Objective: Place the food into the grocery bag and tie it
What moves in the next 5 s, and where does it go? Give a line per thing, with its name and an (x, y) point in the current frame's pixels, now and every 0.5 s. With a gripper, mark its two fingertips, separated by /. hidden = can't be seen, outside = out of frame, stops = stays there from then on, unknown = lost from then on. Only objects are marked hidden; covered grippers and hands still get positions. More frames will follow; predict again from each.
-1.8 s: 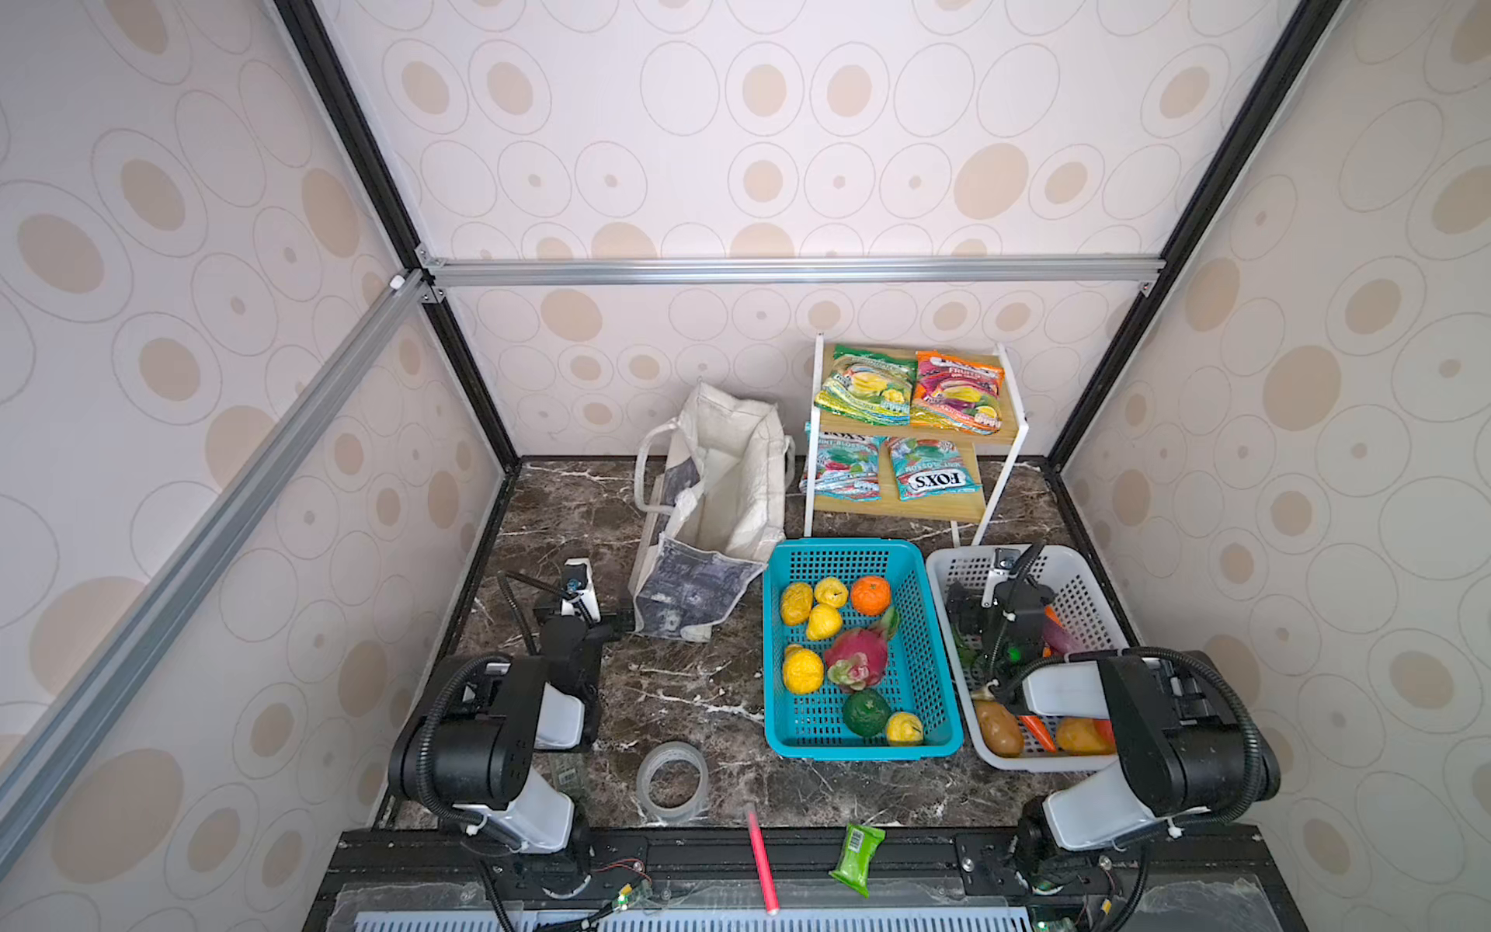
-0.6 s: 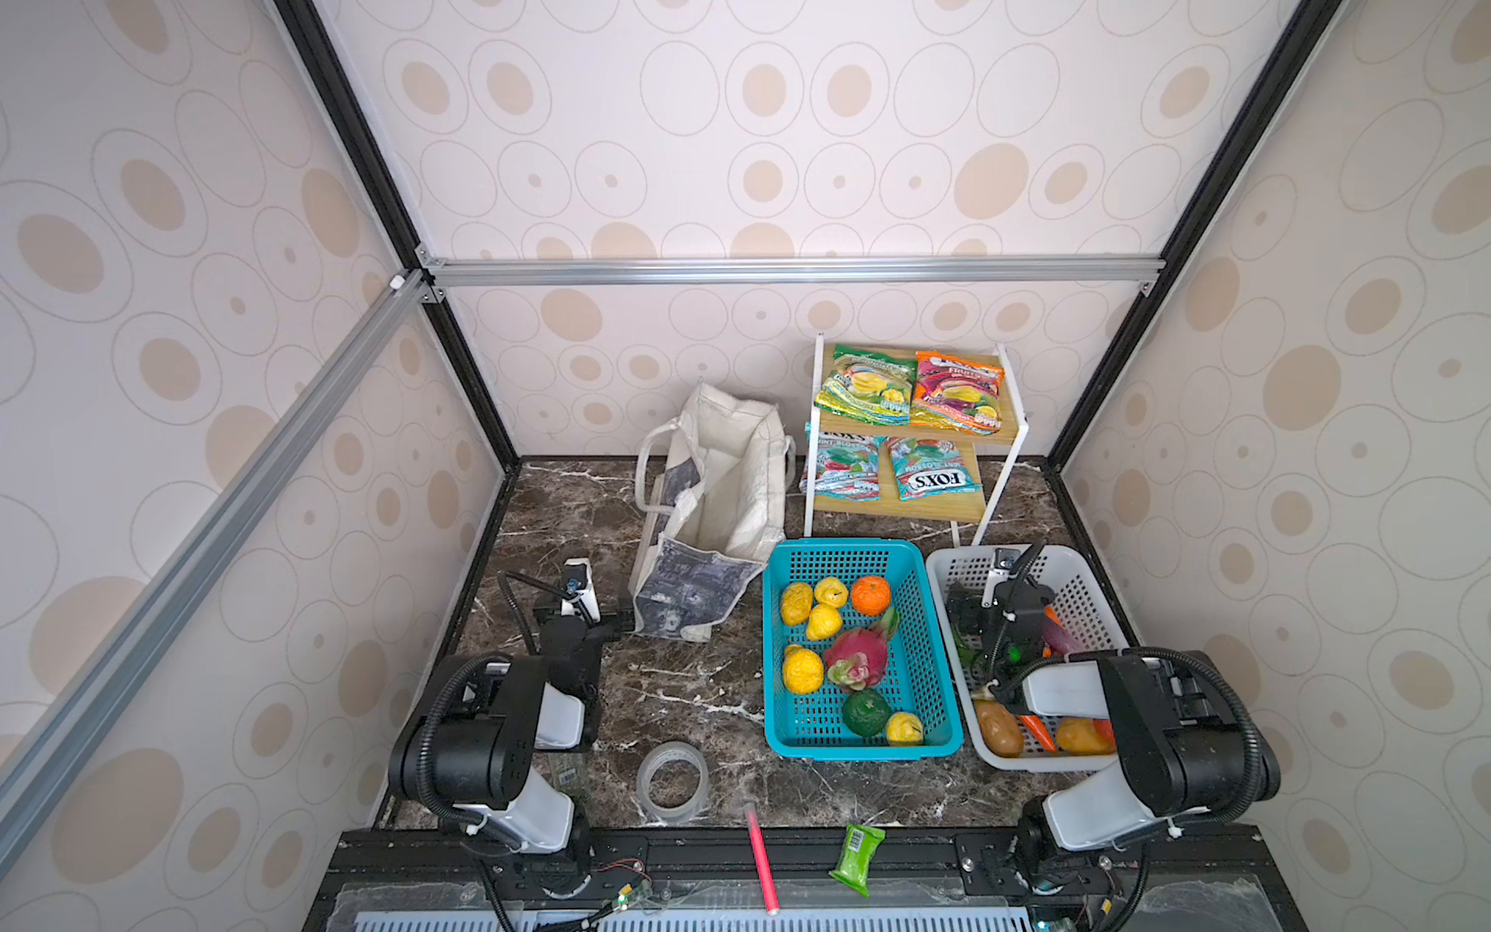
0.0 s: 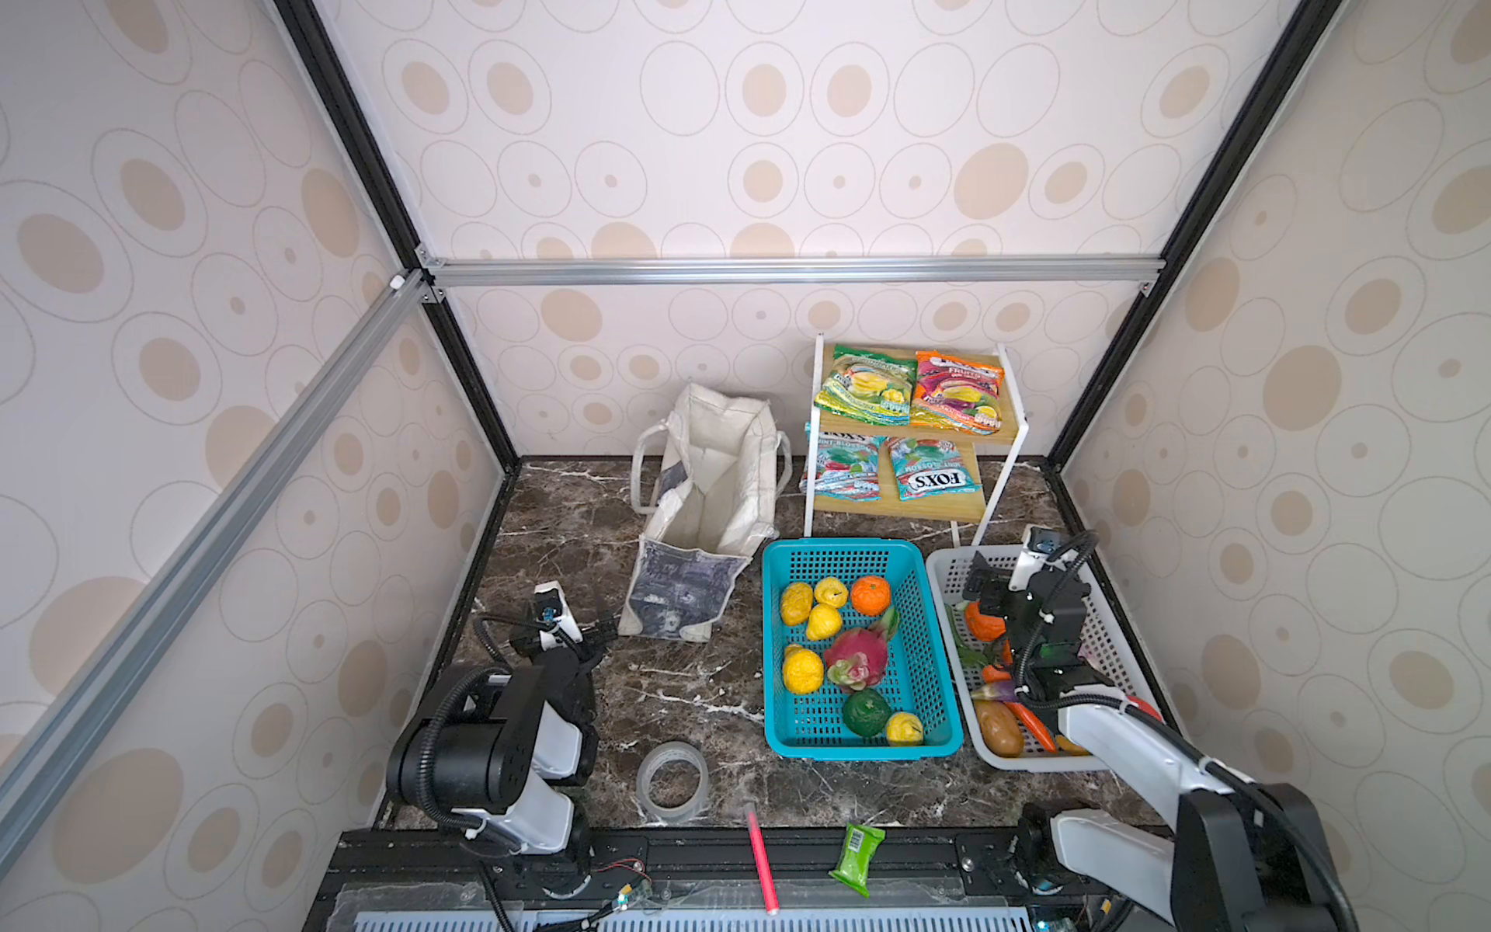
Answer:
cream canvas tote bag: (704, 515) (704, 515) (704, 515) (704, 515) (704, 515) (704, 515) (702, 530) (704, 546) (706, 552) (707, 556) (703, 564)
robot's left gripper: (532, 602)/(594, 588) (479, 583)/(541, 551) (509, 521)/(566, 501) (647, 452)/(714, 455) (736, 500)/(792, 524) (733, 529)/(773, 551) (727, 549)/(729, 551) (724, 579)/(731, 582) (619, 502)/(682, 503) (643, 530)/(652, 532) (615, 546)/(647, 549)
robot's right gripper: (985, 556)/(1049, 565) (975, 562)/(1033, 571) (939, 562)/(982, 555) (892, 581)/(932, 571) (890, 577)/(929, 572) (895, 579)/(937, 574) (897, 581)/(938, 577) (862, 591)/(900, 587) (820, 590)/(864, 577) (806, 572)/(850, 559) (767, 579)/(812, 564)

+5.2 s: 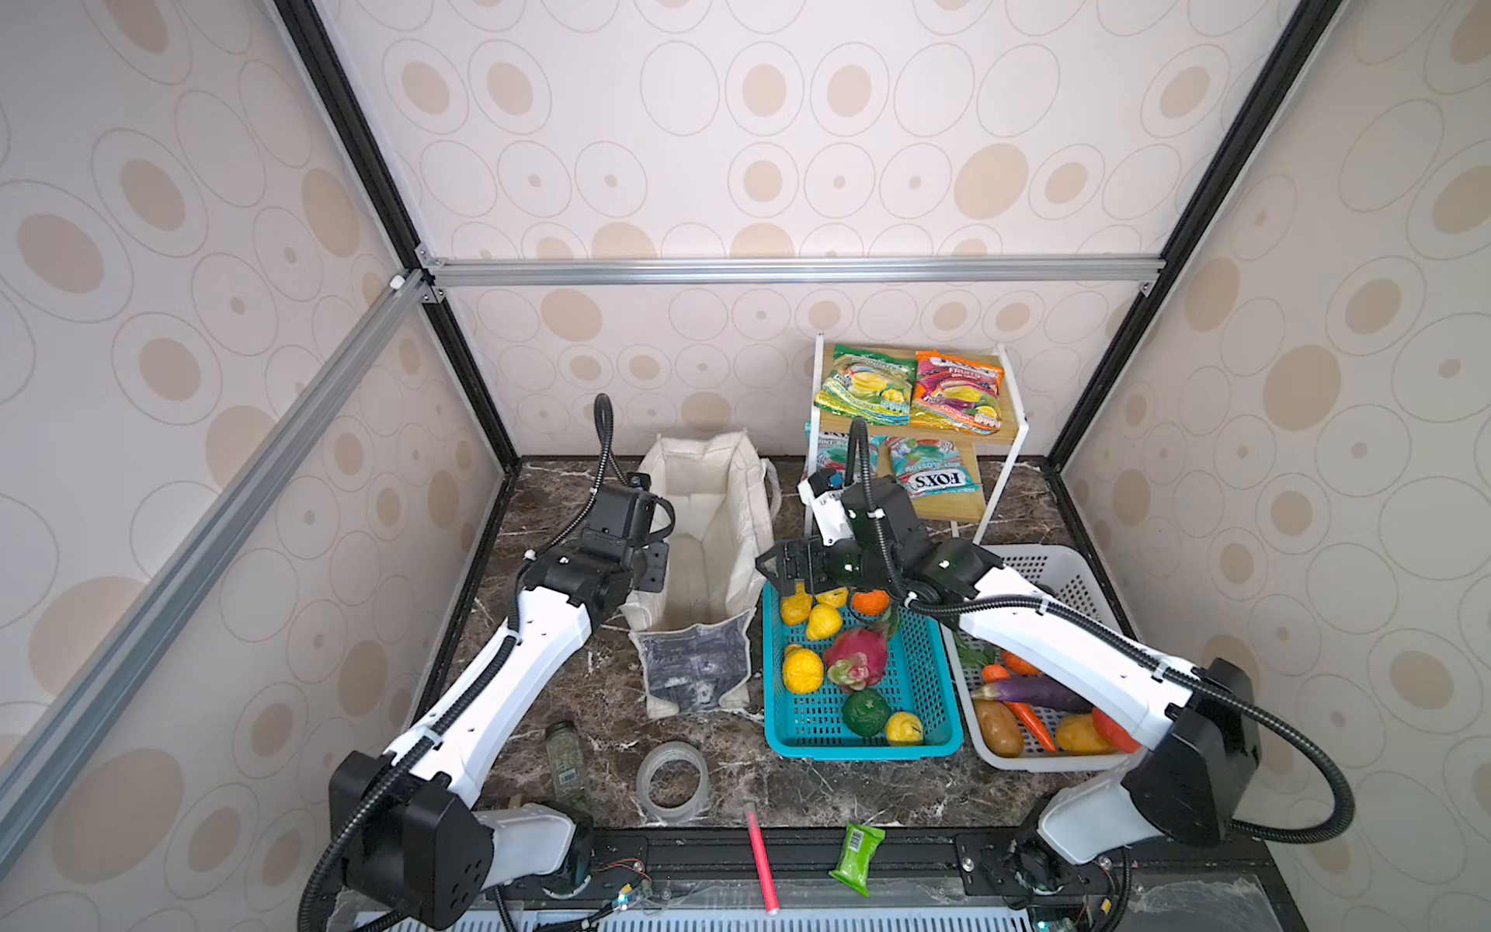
pink dragon fruit: (857, 655) (857, 655) (857, 655) (857, 655) (857, 655) (857, 655) (857, 655) (857, 657) (857, 657) (856, 628) (827, 543)
robot's left gripper: (624, 551)/(650, 554) (619, 547)/(620, 547) (567, 525)/(568, 525) (579, 548)/(581, 548) stops
robot's right gripper: (756, 560)/(803, 548) (748, 543)/(763, 540) (781, 547)/(781, 547) (771, 562)/(789, 559) (819, 539)/(875, 536) (892, 600)/(949, 608) (843, 626)/(896, 639) (832, 640)/(884, 656) (827, 639)/(869, 655) (839, 619)/(884, 628) (801, 540)/(850, 535)

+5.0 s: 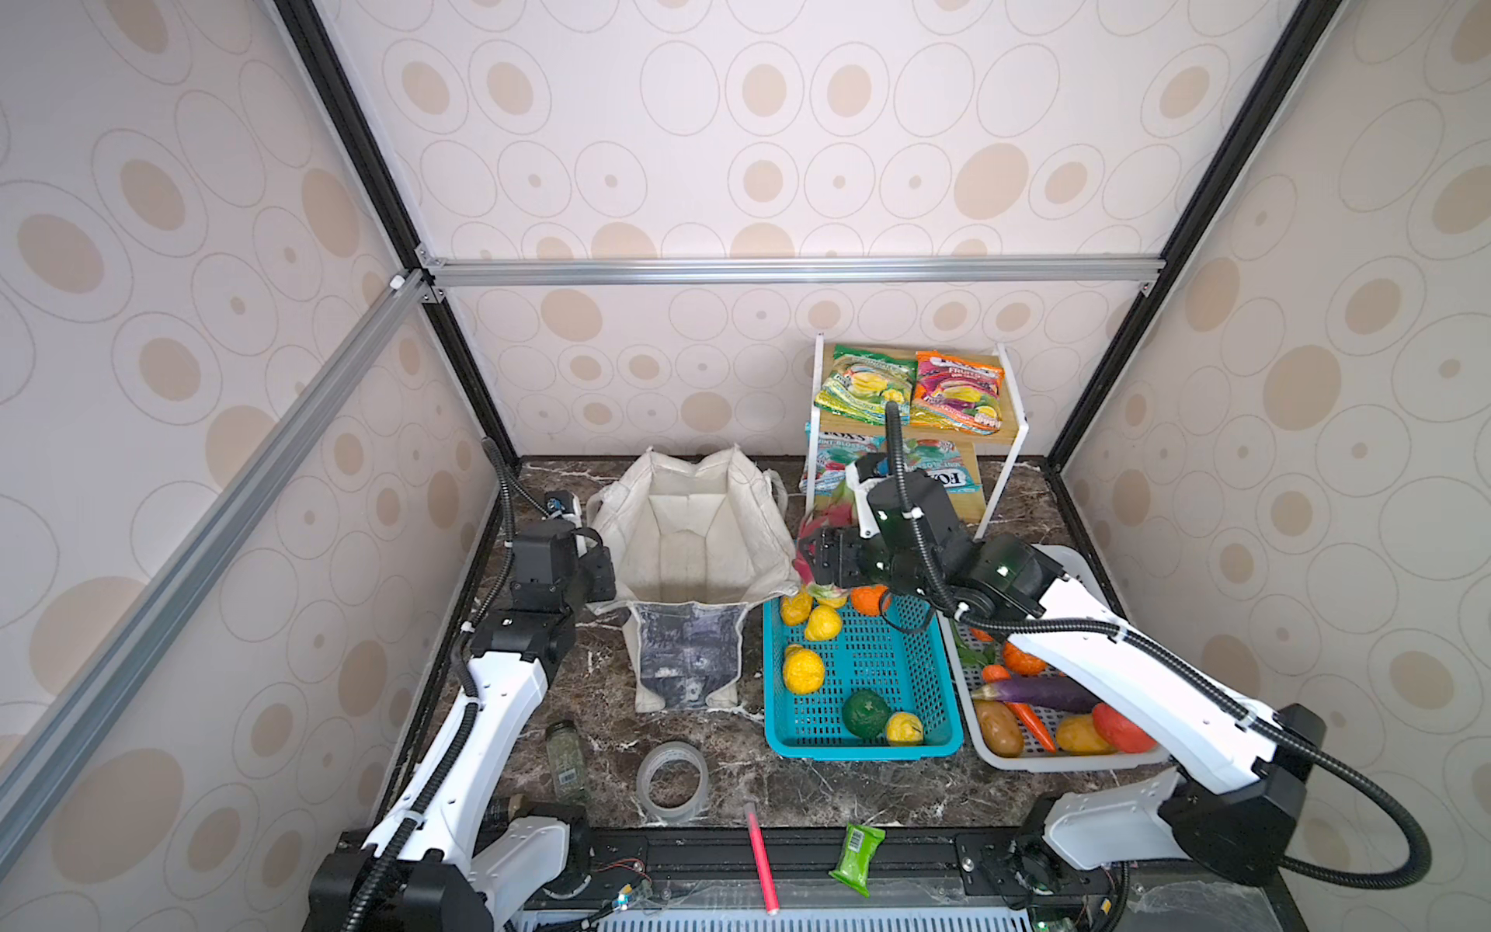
pink dragon fruit: (827, 543) (706, 536) (692, 578) hidden (683, 580) stops
robot's right gripper: (801, 540)/(850, 535) (681, 526)/(725, 512) (670, 585)/(711, 573) (663, 592)/(712, 582) (656, 569)/(708, 554) (677, 504)/(739, 488) (791, 568)/(854, 553) (809, 622)/(866, 616) (790, 656)/(837, 654) (779, 662)/(823, 662) (797, 664)/(835, 664)

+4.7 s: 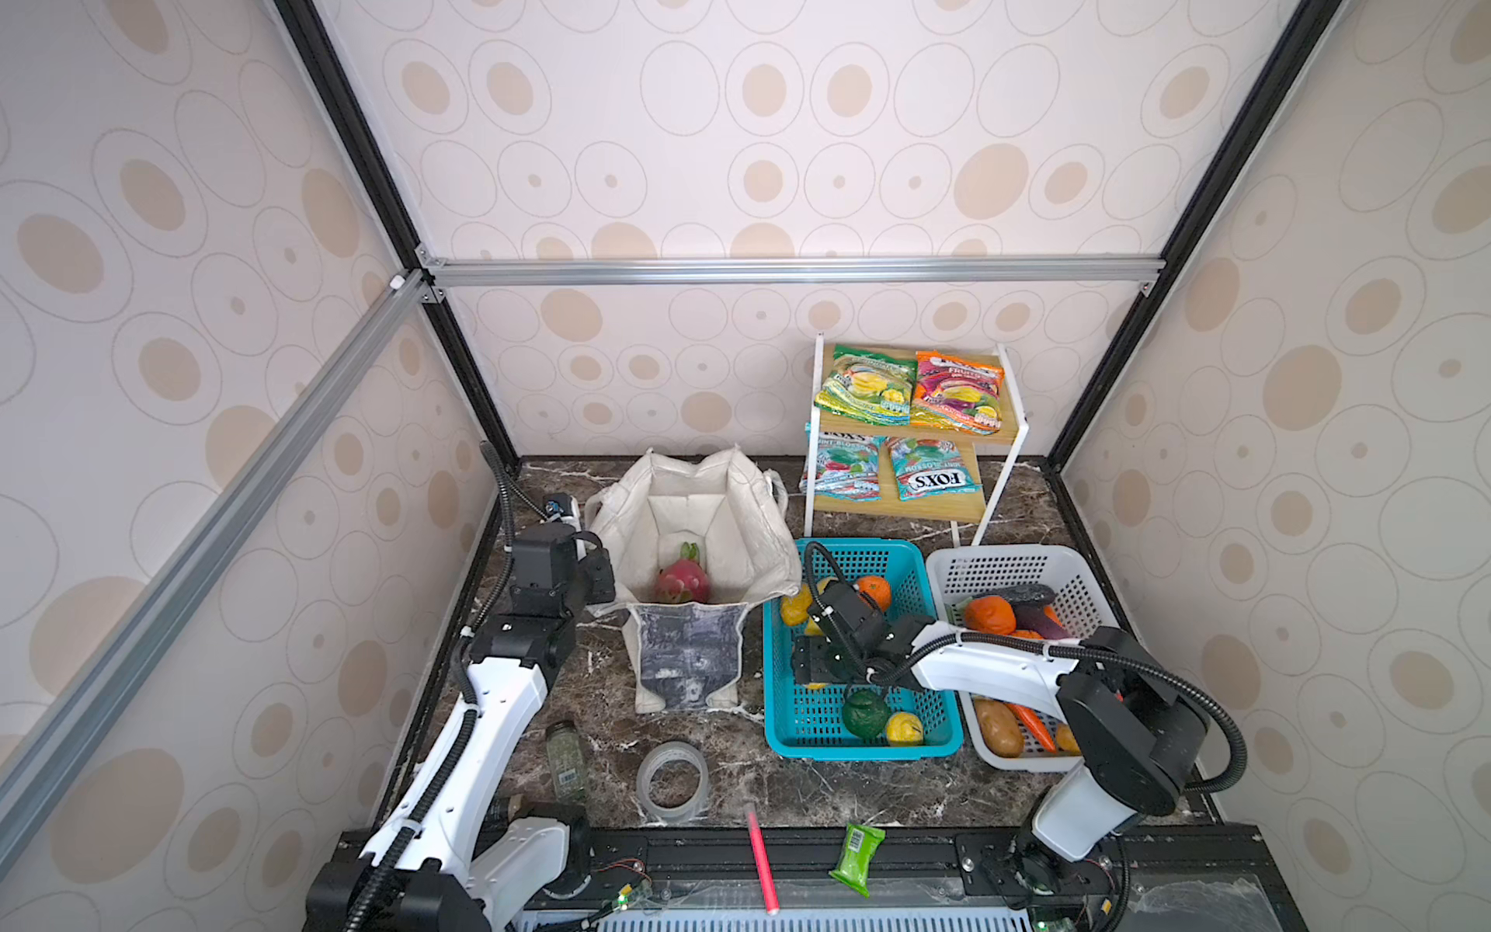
large round yellow fruit: (811, 666) (829, 649) (827, 612) (764, 522) hidden hidden hidden hidden hidden hidden hidden
robot's right gripper: (788, 662)/(830, 663) (803, 663)/(838, 664) (829, 617)/(865, 614) (750, 530)/(787, 519) (676, 587)/(708, 572) (667, 607)/(710, 588) (666, 554)/(724, 532) (798, 536)/(869, 529) (880, 579)/(933, 601) (827, 594)/(863, 618) (812, 610)/(841, 632)

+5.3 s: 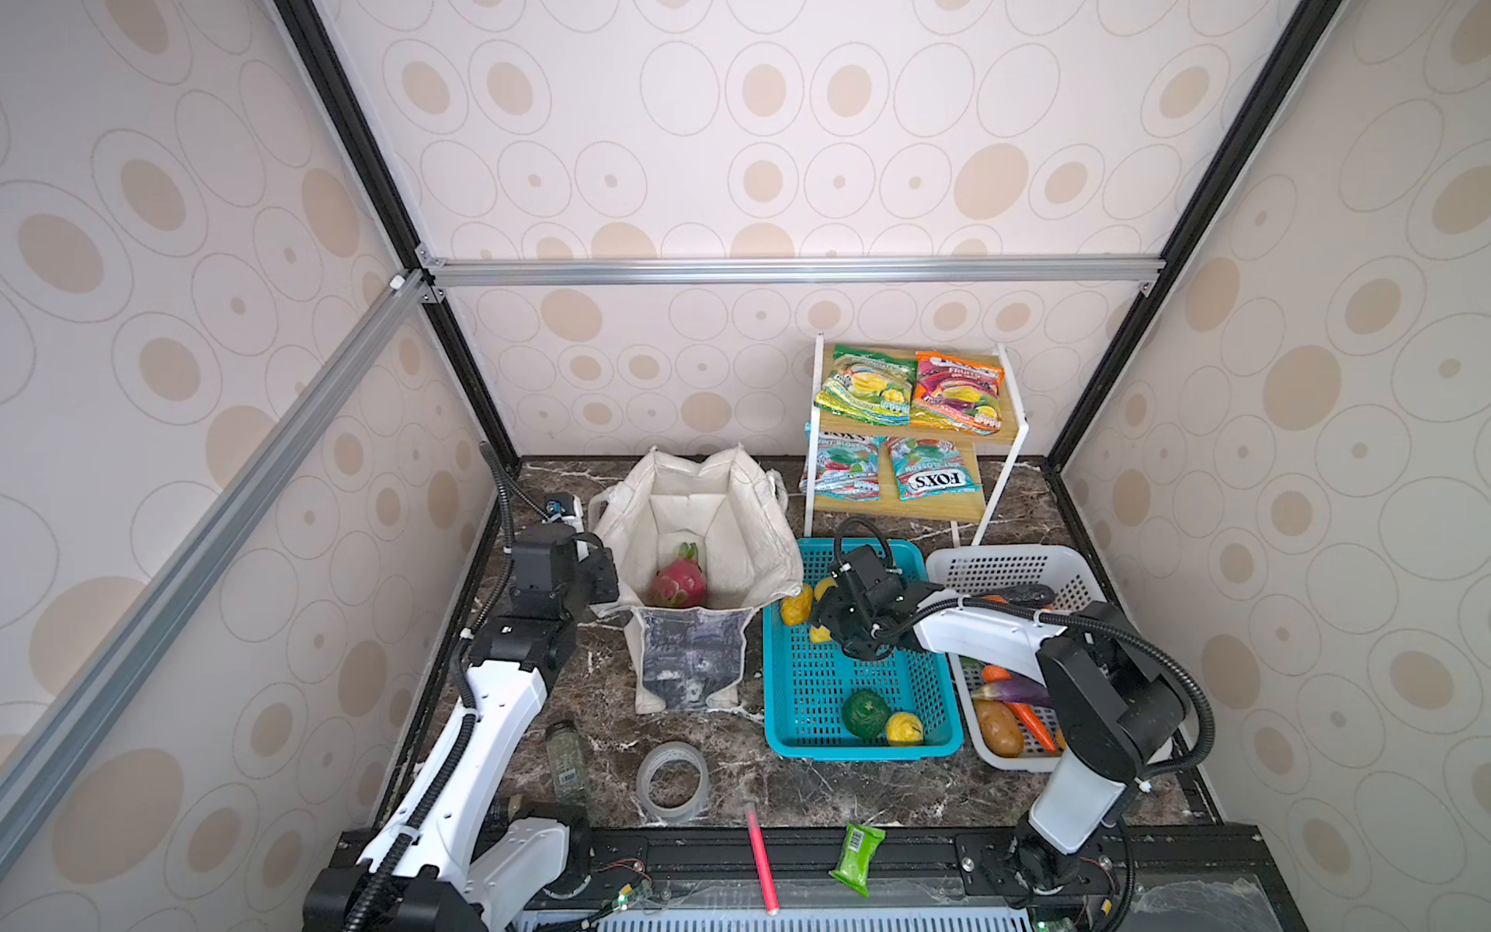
cream canvas tote bag: (692, 573) (692, 573) (692, 573) (692, 573) (692, 573) (692, 573) (692, 573) (692, 573) (690, 573) (679, 564) (675, 538)
yellow pear: (825, 624) (829, 627) (842, 601) (835, 518) (731, 520) hidden hidden hidden hidden hidden hidden
robot's left gripper: (596, 553)/(597, 553) (596, 554)/(597, 553) (595, 554)/(597, 553) (593, 553)/(595, 553) (592, 554)/(594, 553) (591, 554)/(593, 554) (590, 553)/(591, 553) (589, 553)/(591, 553) (589, 553)/(590, 553) (606, 543)/(607, 543) (576, 499)/(578, 498)
robot's right gripper: (810, 614)/(838, 636) (811, 618)/(835, 636) (829, 594)/(854, 609) (821, 516)/(850, 522) (692, 538)/(722, 532) (675, 589)/(703, 581) (667, 595)/(722, 579) (712, 544)/(775, 533) (774, 558)/(819, 558) (735, 542)/(735, 542) (757, 518)/(757, 518)

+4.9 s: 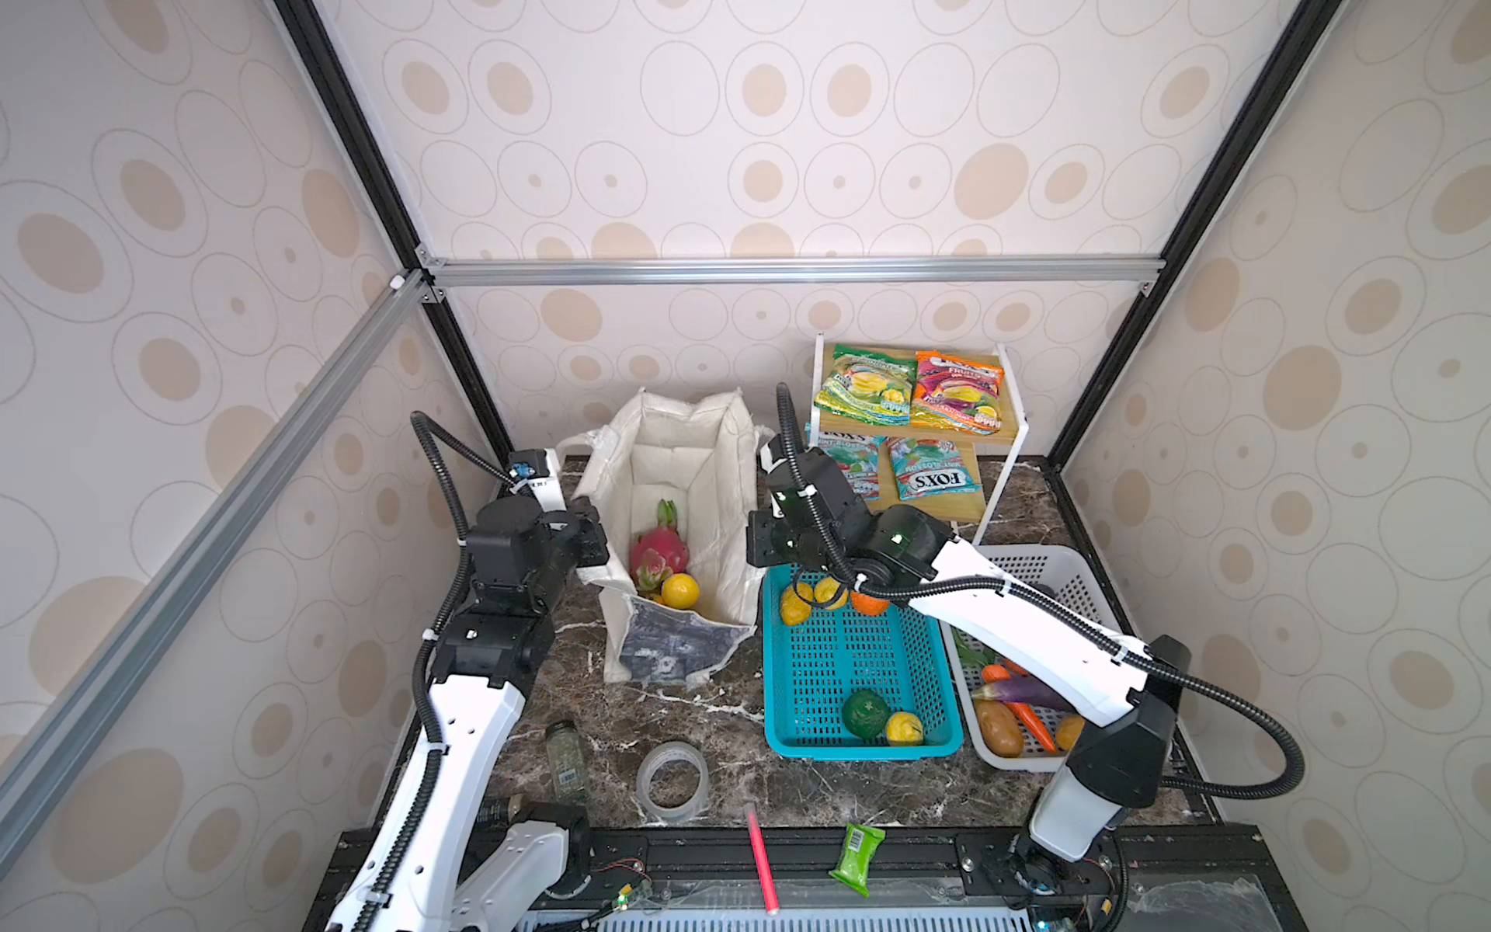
cream canvas tote bag: (673, 534) (683, 567) stops
pink dragon fruit: (659, 555) (682, 587) stops
large round yellow fruit: (680, 592) (704, 622) hidden hidden hidden hidden hidden hidden hidden hidden hidden
green and yellow snack packet: (867, 384) (867, 384) (867, 384) (867, 384) (867, 384) (864, 384) (864, 384) (852, 395) (840, 412) (742, 475) (666, 515)
robot's left gripper: (583, 500)/(584, 500) (583, 541)/(585, 540) stops
robot's right gripper: (748, 518)/(748, 518) (775, 546)/(775, 546) (778, 493)/(848, 490) (927, 397)/(979, 415) (887, 395)/(915, 408) (888, 396)/(914, 410) (885, 401)/(886, 402) (875, 399)/(875, 399) (867, 393)/(867, 393) (752, 457)/(752, 457) (669, 508)/(670, 508)

